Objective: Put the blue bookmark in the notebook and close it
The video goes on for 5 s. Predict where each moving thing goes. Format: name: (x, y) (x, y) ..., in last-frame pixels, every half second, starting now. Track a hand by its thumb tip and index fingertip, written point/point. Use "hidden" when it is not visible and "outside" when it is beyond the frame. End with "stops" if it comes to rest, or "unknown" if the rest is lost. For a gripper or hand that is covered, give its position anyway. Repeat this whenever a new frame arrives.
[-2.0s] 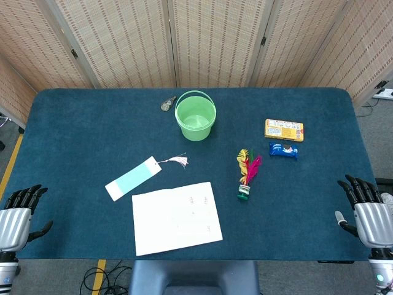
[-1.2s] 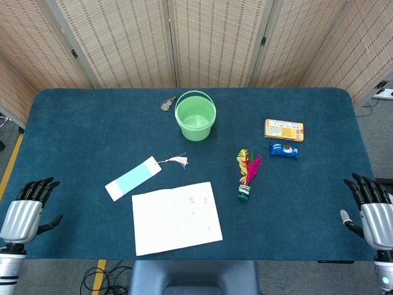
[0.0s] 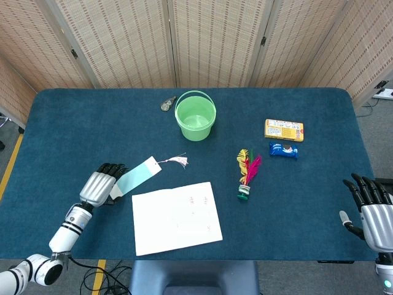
left robot hand: (118, 198)/(127, 170) (122, 199)/(131, 173) (121, 197)/(129, 171) (115, 191)/(122, 165) (112, 179)/(118, 152) (114, 182)/(120, 157) (118, 184)/(122, 161) (121, 183)/(125, 162) (123, 182)/(127, 162) stops
right robot hand: (341, 212)/(343, 180) (341, 211)/(343, 180) (344, 212)/(347, 180) (347, 212)/(350, 180) (349, 213)/(352, 181) (351, 214)/(354, 182) (353, 214)/(356, 182) stops

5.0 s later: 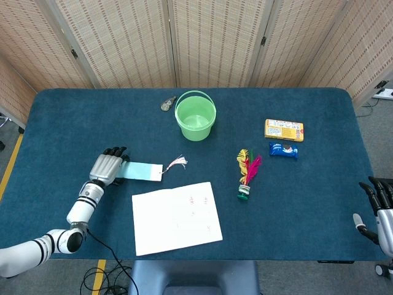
blue bookmark with tassel: (136, 171) (155, 183) (182, 212) (197, 250) (197, 238) (195, 224) (190, 219) (186, 218) stops
left robot hand: (125, 179)/(128, 159) (140, 190)/(149, 168) (165, 212)/(180, 193) (181, 240)/(199, 227) (184, 230)/(201, 219) (184, 217)/(200, 206) (181, 212)/(196, 203) (179, 213)/(194, 204) (178, 210)/(194, 200) (165, 203)/(175, 195) (162, 204)/(171, 196)
right robot hand: (356, 214)/(359, 183) (356, 215)/(360, 183) (357, 215)/(361, 183) (359, 216)/(364, 184) (359, 216)/(364, 184) (359, 216)/(364, 184) (361, 217)/(366, 185) stops

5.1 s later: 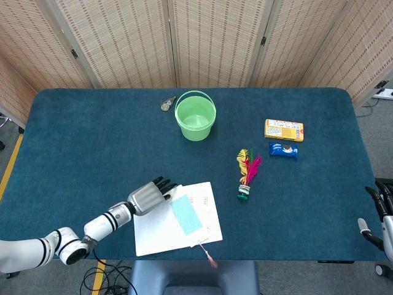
left robot hand: (161, 205)/(170, 197) (168, 206)/(178, 198) (176, 220)/(189, 213) (186, 233)/(200, 226) (194, 239)/(207, 231) (198, 241)/(212, 233) (195, 245)/(209, 237) (193, 247)/(206, 240) (192, 250)/(206, 242) stops
right robot hand: (360, 219)/(366, 187) (362, 220)/(368, 188) (362, 220)/(368, 188) (363, 220)/(370, 189) (365, 220)/(372, 189) stops

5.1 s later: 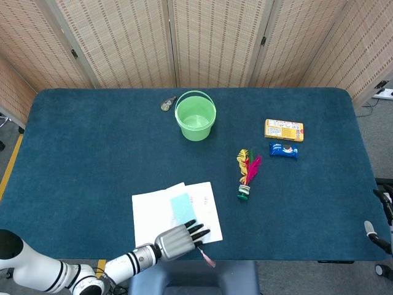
left robot hand: (190, 250)/(202, 243) (174, 213)/(185, 197) (162, 195)/(167, 179) (167, 195)/(172, 179) (171, 197)/(177, 182) (176, 199)/(182, 184) (180, 213)/(193, 194) (185, 237)/(207, 215) (191, 251)/(216, 230) (193, 250)/(218, 230) (195, 250)/(221, 230)

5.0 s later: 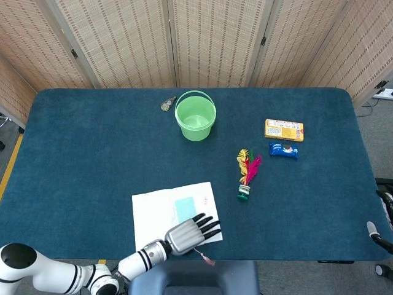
left robot hand: (195, 250)/(221, 230) (191, 257)/(213, 241) (189, 256)/(209, 240) (187, 255)/(206, 241) (185, 254)/(203, 240) (181, 250)/(202, 234) (166, 237)/(188, 217) (144, 234)/(165, 213) (126, 244)/(150, 224) (127, 248)/(150, 229) (133, 249)/(157, 230)
right robot hand: (370, 222)/(376, 191) (370, 223)/(377, 191) (370, 224)/(377, 192) (369, 224)/(377, 192) (369, 224)/(376, 192) (368, 223)/(375, 191) (365, 221)/(371, 189) (361, 220)/(366, 189) (358, 220)/(362, 189) stops

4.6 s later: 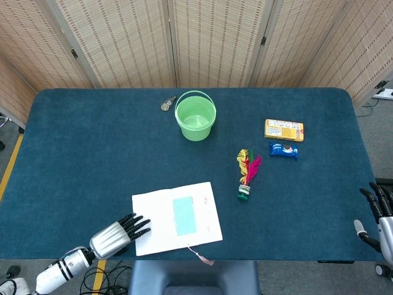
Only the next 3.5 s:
blue bookmark with tassel: (184, 216) (185, 216) (187, 214) (191, 210) (193, 208) hidden hidden hidden
white and yellow notebook: (176, 219) (177, 218) (179, 216) (187, 211) (199, 206) (204, 205) stops
left robot hand: (128, 248)/(150, 229) (135, 249)/(159, 230) (142, 247)/(167, 223) (156, 233)/(180, 205) (180, 220)/(201, 194) (192, 214)/(212, 187) (156, 201)/(167, 169) (111, 194)/(112, 159)
right robot hand: (356, 221)/(360, 189) (359, 221)/(363, 190) (362, 222)/(367, 190) (366, 222)/(372, 191) (371, 223)/(379, 191) (374, 223)/(382, 192) (366, 221)/(371, 190) (356, 220)/(356, 189)

